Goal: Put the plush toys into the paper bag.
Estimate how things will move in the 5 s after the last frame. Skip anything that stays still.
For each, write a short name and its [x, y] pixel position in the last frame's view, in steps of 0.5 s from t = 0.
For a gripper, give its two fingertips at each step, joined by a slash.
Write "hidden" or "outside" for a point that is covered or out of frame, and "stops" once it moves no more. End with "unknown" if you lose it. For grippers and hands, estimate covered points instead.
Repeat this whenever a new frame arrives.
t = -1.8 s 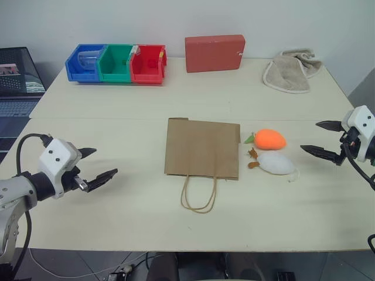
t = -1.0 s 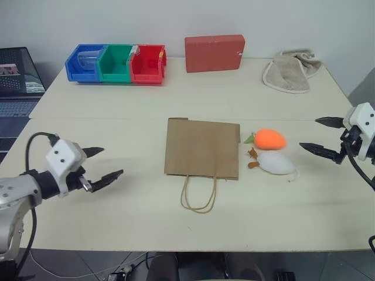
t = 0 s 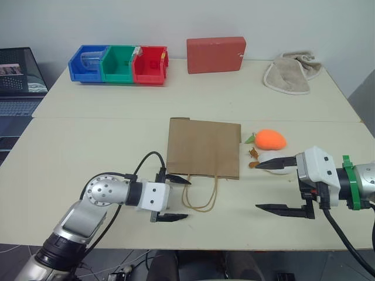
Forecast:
brown paper bag: [203, 150] [203, 150] [203, 150] [203, 150] [207, 148] [209, 141] [210, 135] [209, 136] [204, 129] [201, 125] [201, 121]
left gripper: [192, 184]/[189, 215] [193, 188]/[189, 211] [192, 189]/[189, 209] [192, 190]/[189, 208] [198, 188]/[196, 194] [205, 166]/[205, 169] [210, 145]/[209, 147] [210, 136]/[210, 138] [201, 83]/[202, 86] [197, 70]/[198, 73] [204, 89]/[205, 91]
right gripper: [254, 167]/[255, 205] [253, 168]/[253, 207] [252, 170]/[252, 209] [250, 172]/[251, 211] [250, 170]/[249, 208] [242, 167]/[240, 188] [223, 158]/[221, 162] [204, 146]/[203, 149] [207, 147]/[205, 150] [207, 144]/[206, 147] [210, 136]/[209, 139]

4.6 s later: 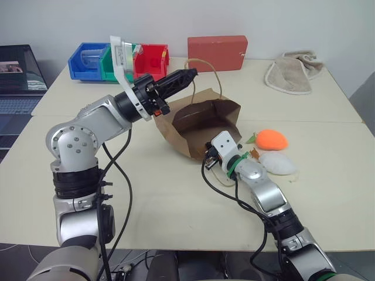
brown paper bag: [200, 124] [201, 121] [207, 122] [207, 125] [206, 128] [208, 130] [209, 131] [209, 130] [207, 128] stops
white plush toy: [273, 162] hidden [279, 163] [275, 160] [272, 143] [229, 140] [199, 138] [197, 136] [193, 133] stops
left gripper: [196, 70]/[197, 73] [206, 93]/[207, 95] [212, 107]/[212, 109] [210, 113]/[210, 116] [209, 115]/[209, 117] [211, 113]/[212, 116] [214, 117]/[215, 119] [213, 114]/[213, 117] [211, 111]/[211, 114] stops
right gripper: [207, 143]/[206, 146] [211, 135]/[210, 137] [281, 151]/[272, 174] [283, 156]/[279, 168] [286, 140]/[283, 148] [243, 135]/[240, 143] [206, 134]/[202, 144] [221, 130]/[212, 149] [269, 133]/[262, 157] [274, 133]/[269, 147] [272, 134]/[269, 140]

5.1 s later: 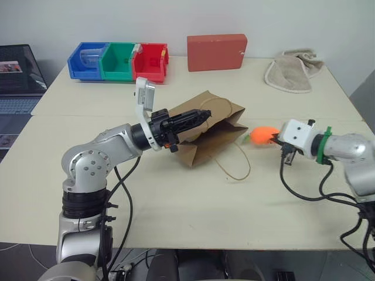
brown paper bag: [206, 128] [206, 128] [206, 129] [206, 129] [206, 129] [206, 129] [210, 125] [217, 119] [220, 124] stops
white plush toy: [193, 132] hidden hidden hidden hidden hidden hidden [206, 134] hidden hidden hidden
orange plush fruit: [263, 136] [250, 135] [230, 136] [210, 138] [210, 140] [209, 139] [214, 132] [221, 119] [224, 117] stops
left gripper: [210, 112]/[211, 114] [211, 110]/[212, 112] [211, 108]/[212, 110] [211, 105]/[212, 108] [211, 105]/[212, 107] [210, 105]/[211, 107] [206, 89]/[207, 92] [200, 65]/[202, 68] [210, 80]/[210, 82] [171, 80]/[181, 95] [177, 102]/[184, 118]
right gripper: [272, 134]/[269, 139] [263, 127]/[260, 139] [249, 120]/[244, 140] [235, 114]/[229, 141] [244, 134]/[234, 155] [248, 153]/[235, 165] [247, 139]/[238, 146] [251, 107]/[249, 109] [247, 101]/[246, 103] [289, 95]/[275, 112] [273, 120]/[264, 148]

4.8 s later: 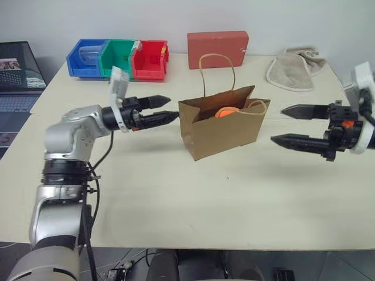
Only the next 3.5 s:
brown paper bag: [221, 123] [221, 123] [222, 124] [222, 124] [224, 126] [224, 128] [247, 145] [242, 147]
left gripper: [171, 100]/[179, 114] [185, 107]/[191, 123] [189, 111]/[199, 128] [194, 115]/[206, 132] [199, 119]/[210, 131] [202, 124]/[203, 125] [221, 134]/[223, 136] [208, 126]/[210, 146]
right gripper: [280, 112]/[270, 138] [262, 132]/[255, 162] [260, 134]/[253, 164] [257, 136]/[250, 166] [257, 138]/[248, 168] [277, 129]/[263, 162] [311, 137]/[291, 170] [302, 139]/[285, 171]

